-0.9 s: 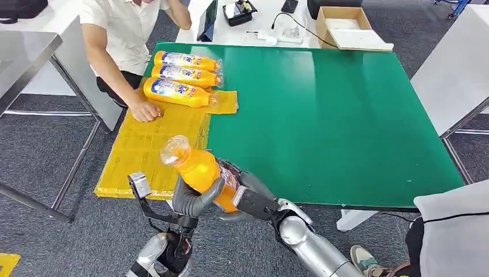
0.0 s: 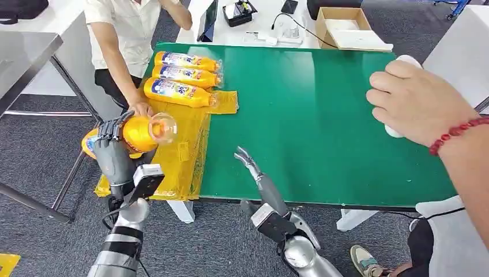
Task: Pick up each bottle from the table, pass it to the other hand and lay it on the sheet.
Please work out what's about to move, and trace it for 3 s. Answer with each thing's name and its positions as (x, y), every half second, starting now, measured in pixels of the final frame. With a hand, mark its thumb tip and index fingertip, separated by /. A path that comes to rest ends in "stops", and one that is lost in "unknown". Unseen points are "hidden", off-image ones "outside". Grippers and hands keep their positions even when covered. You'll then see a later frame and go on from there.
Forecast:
orange juice bottle: (127, 137) (151, 148) (160, 151) (173, 156) stops
left robot hand: (154, 149)/(133, 112) (178, 156)/(167, 127) (190, 158)/(180, 132) (204, 171)/(194, 136) (206, 159)/(201, 134) (194, 152)/(178, 121) (202, 161)/(172, 135)
right robot hand: (243, 202)/(238, 148) (254, 197)/(242, 145) (251, 198)/(238, 148) (251, 194)/(242, 148) (257, 191)/(249, 149) (280, 194)/(277, 156) (324, 202)/(322, 161)
human hand, white-shirted person on the left: (153, 109)/(149, 116) (140, 109)/(135, 118) (134, 112)/(130, 119) (138, 112)/(133, 119) (137, 112)/(132, 119) (134, 96)/(130, 105) (173, 2)/(179, 8)
human hand, white-shirted person on the right: outside outside (153, 2)/(149, 0) (154, 5)/(148, 0) (153, 5)/(147, 0) outside (166, 2)/(160, 5)
human hand with red bracelet: (409, 63)/(390, 70) (400, 80)/(383, 83) (400, 95)/(385, 99) (413, 84)/(397, 89) (485, 41)/(471, 57) outside outside

